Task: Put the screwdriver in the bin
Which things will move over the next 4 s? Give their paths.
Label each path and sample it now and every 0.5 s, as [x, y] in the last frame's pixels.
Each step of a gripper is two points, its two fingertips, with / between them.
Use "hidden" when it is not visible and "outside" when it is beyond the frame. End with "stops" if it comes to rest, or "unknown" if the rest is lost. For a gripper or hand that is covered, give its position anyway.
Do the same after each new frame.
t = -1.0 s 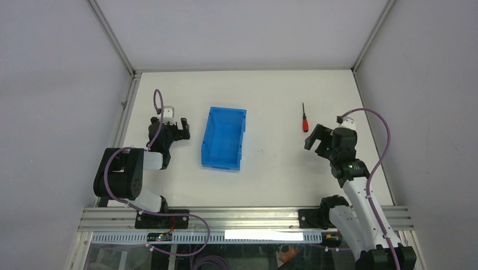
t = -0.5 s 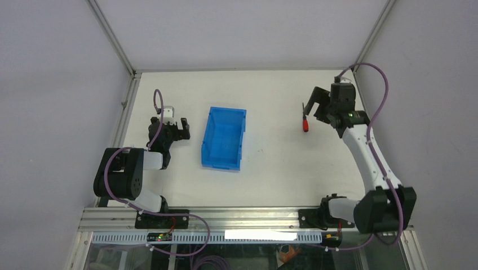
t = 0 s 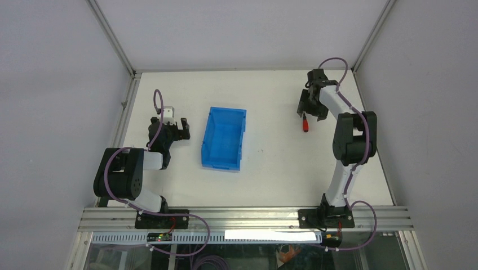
red-handled screwdriver: [305, 119] [306, 118] [304, 108] [259, 114] [225, 131] [222, 140] stops
robot's right gripper: [303, 116]/[318, 119] [306, 123]/[307, 123] [309, 116]/[311, 116] [265, 115]/[268, 115] [224, 136]/[226, 136] [222, 144]/[225, 144] [214, 139]/[228, 138] [273, 122]/[296, 123] [307, 127]/[330, 131]

